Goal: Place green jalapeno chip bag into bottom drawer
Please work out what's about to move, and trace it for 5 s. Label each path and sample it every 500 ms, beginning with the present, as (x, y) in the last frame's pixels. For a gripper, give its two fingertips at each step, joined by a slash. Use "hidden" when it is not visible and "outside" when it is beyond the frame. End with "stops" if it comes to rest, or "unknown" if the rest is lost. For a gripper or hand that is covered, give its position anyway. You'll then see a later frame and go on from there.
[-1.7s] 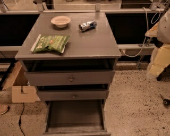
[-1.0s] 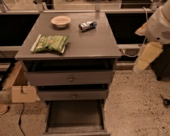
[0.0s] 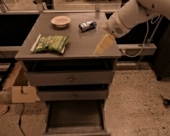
green jalapeno chip bag: (50, 44) (50, 44) (50, 44) (50, 44) (50, 44) (50, 43) (54, 39) (61, 36) (71, 35) (71, 36) (71, 41)
robot gripper: (96, 54)/(102, 26) (85, 50)/(92, 24) (73, 46)/(79, 22) (61, 45)/(66, 24) (54, 48)/(58, 29) (50, 50)/(53, 35) (54, 45)/(56, 34) (63, 39)/(63, 30) (74, 39)/(74, 29) (74, 39)/(73, 30) (74, 44)/(75, 35)

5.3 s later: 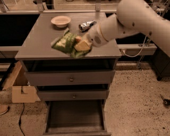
green jalapeno chip bag: (72, 45) (77, 68) (78, 87) (76, 89) (68, 95) (51, 108) (46, 114) (50, 115) (60, 116) (68, 117) (72, 118)
robot gripper: (75, 49)/(76, 40) (80, 72)/(82, 63) (80, 90)/(84, 83) (78, 92)/(82, 85) (70, 97)/(74, 91) (54, 110)/(57, 104) (48, 116)/(52, 109) (52, 116)/(56, 110) (62, 117)/(65, 112) (69, 118)/(72, 113) (73, 120)/(76, 115)

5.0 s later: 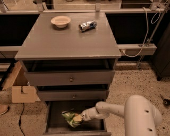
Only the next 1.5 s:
green jalapeno chip bag: (72, 118) (74, 118) (74, 118) (79, 118)
robot gripper: (73, 120)/(76, 115) (75, 120)/(77, 115) (75, 120)/(77, 114) (75, 122)/(79, 114)

